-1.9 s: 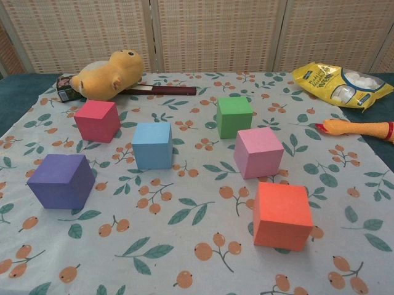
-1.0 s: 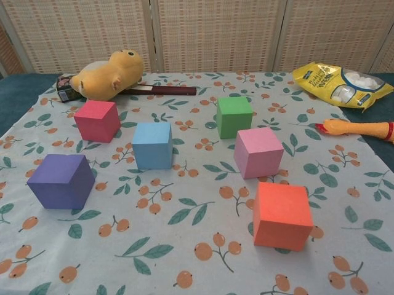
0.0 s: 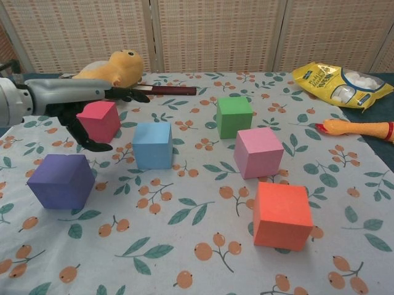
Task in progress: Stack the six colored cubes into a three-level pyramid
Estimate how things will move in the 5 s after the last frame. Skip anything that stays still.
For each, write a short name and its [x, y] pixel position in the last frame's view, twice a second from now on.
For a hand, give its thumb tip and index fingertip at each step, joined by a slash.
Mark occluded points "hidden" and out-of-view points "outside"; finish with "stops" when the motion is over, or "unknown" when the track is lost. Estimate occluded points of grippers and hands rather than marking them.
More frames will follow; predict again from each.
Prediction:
light blue cube: [153, 145] [153, 145] [153, 145] [155, 144] [167, 144] [171, 144] stops
red cube: [98, 121] [98, 121] [98, 121] [98, 121] [98, 121] [98, 121] [98, 121] [98, 121] [98, 121] [103, 116] [119, 124]
left robot hand: [111, 148]/[149, 101] [142, 152]/[173, 112] [144, 154]/[171, 117] [148, 152]/[167, 121] [158, 152]/[179, 122] [155, 146]/[181, 112] [122, 122]/[149, 82] [93, 125]/[117, 95] [89, 125]/[110, 101] [94, 121]/[111, 95] [110, 130]/[128, 101]

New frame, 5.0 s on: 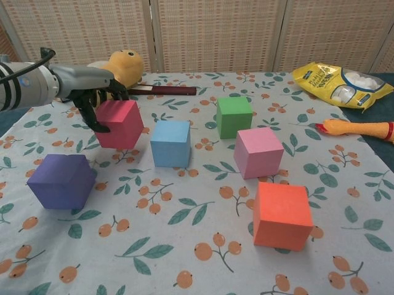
red cube: [119, 124] [128, 135] [131, 141] [130, 143] [130, 143] [134, 141] [137, 142] stops
left robot hand: [110, 130]/[128, 101] [122, 140]/[137, 112] [126, 146]/[145, 112] [115, 150]/[144, 114] [119, 149]/[147, 118] [124, 146]/[144, 118] [128, 147]/[146, 119] [131, 147]/[148, 120] [130, 150]/[151, 120] [130, 151]/[153, 116] [80, 92]/[96, 50]

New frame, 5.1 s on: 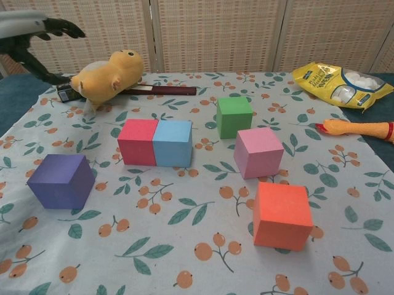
pink cube: [259, 152] [259, 152] [259, 152] [259, 153] [254, 150] [234, 140] [214, 141] [210, 144] [206, 144] stops
right robot hand: outside [378, 143]/[326, 79] [318, 157]/[268, 104] [290, 163]/[245, 121] [269, 159]/[240, 127] [244, 148]/[224, 115] [223, 149]/[206, 117] [217, 151]/[202, 120] [213, 151]/[197, 119] [211, 151]/[191, 114] [212, 150]/[191, 115]

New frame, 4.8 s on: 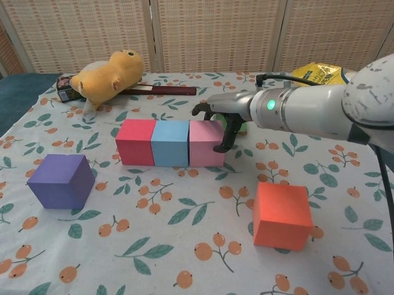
light blue cube: [170, 143] [170, 143] [170, 143] [170, 143] [167, 143] [163, 143] stops
pink cube: [207, 144] [206, 143] [206, 143] [206, 143] [203, 144] [198, 143] stops
purple cube: [62, 181] [62, 181] [62, 181] [62, 181] [62, 181] [62, 181] [62, 181] [62, 181] [62, 181] [63, 181] [70, 137]
left robot hand: outside outside outside outside outside outside outside [12, 188]/[61, 133] [29, 192]/[74, 143] [43, 193]/[80, 154] [52, 148]/[83, 110]
right robot hand: [214, 149]/[193, 114] [211, 150]/[190, 115] [216, 138]/[193, 99] [260, 146]/[233, 107] [237, 159]/[213, 122] [234, 160]/[209, 122] [307, 110]/[276, 60] [380, 101]/[347, 39] [393, 104]/[375, 39] [393, 107]/[390, 42] outside

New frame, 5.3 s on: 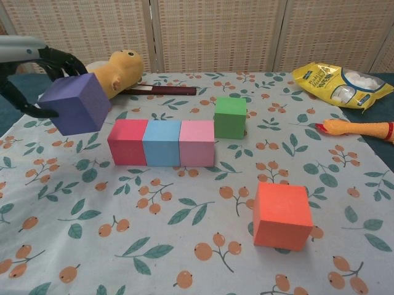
purple cube: [76, 104] [115, 102] [137, 104] [142, 111] [141, 114] stops
left robot hand: [58, 114]/[87, 76] [101, 110]/[127, 77] [124, 111]/[149, 79] [130, 117]/[154, 85] [130, 120]/[153, 90] [130, 122]/[153, 90] [129, 124]/[156, 89] [118, 120]/[149, 80] [74, 87]/[98, 41] [0, 89]/[22, 41] outside
right robot hand: outside outside outside outside outside outside outside outside outside [317, 113]/[286, 60] [257, 117]/[233, 77]

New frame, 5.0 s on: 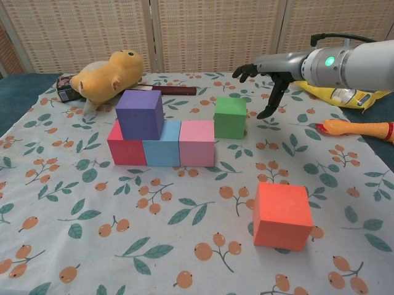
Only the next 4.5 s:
green cube: [230, 117] [230, 117] [230, 117] [229, 112] [227, 88] [215, 101] [198, 107] [187, 109] [182, 111] [183, 111]
right robot hand: [257, 117]/[233, 77] [246, 124]/[222, 87] [237, 128]/[218, 96] [234, 122]/[218, 90] [236, 100]/[212, 62] [223, 112]/[199, 74] [205, 119]/[184, 80] [194, 120]/[175, 82] [192, 120]/[170, 78] [196, 120]/[175, 80]

